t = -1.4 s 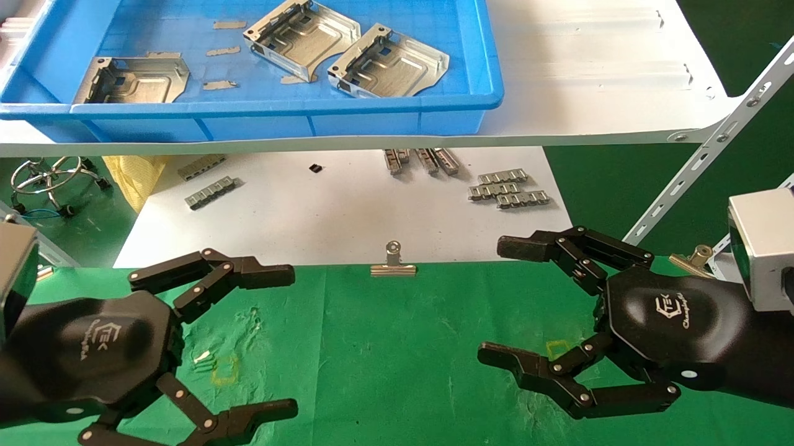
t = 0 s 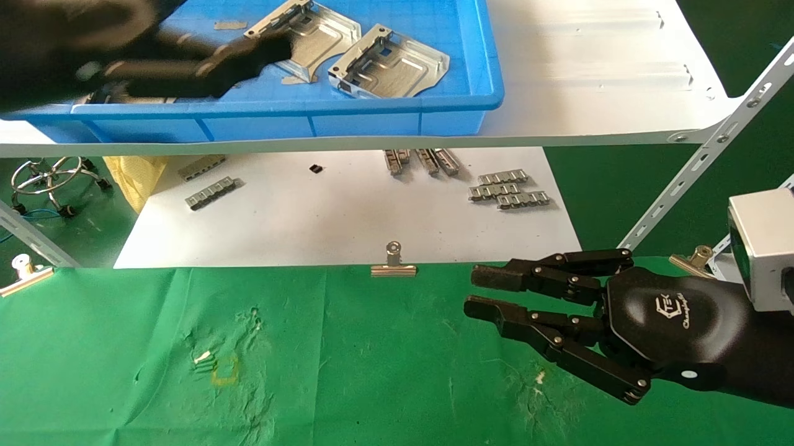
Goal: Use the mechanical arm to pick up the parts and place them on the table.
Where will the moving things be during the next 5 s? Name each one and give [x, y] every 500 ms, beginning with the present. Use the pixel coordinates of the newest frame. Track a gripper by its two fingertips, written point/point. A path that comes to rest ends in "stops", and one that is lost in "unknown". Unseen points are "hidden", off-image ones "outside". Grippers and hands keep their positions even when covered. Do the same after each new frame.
silver metal bracket: [303, 38] [303, 38] [304, 39] [306, 40] [315, 30] [304, 101] [252, 315] [241, 330] [229, 346] stops
robot's left gripper: [313, 63]/[278, 8] [319, 17]/outside [302, 19]/outside [299, 25]/[280, 13] [301, 6]/[294, 1] [311, 22]/[307, 13] [260, 267]/[259, 256] [233, 350]/[234, 341] [238, 325]/[238, 315] [247, 304]/[242, 281] [248, 302]/[234, 262]
robot's right gripper: [527, 299]/[530, 270] [526, 287]/[527, 281] [526, 286]/[526, 282] [526, 286]/[526, 282] [526, 291]/[527, 277] [530, 309]/[533, 263] [540, 329]/[545, 251] [545, 337]/[550, 247] stops

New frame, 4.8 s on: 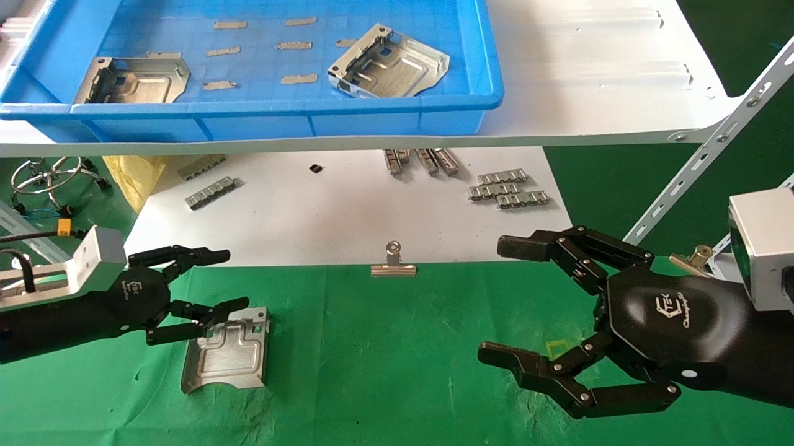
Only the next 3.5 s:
robot's left gripper: [247, 299]/[235, 266] [254, 303]/[238, 254] [268, 303]/[252, 244] [280, 316]/[267, 246] [292, 363]/[285, 269] [300, 421]/[299, 302] [299, 413]/[297, 297] [298, 410]/[297, 296]

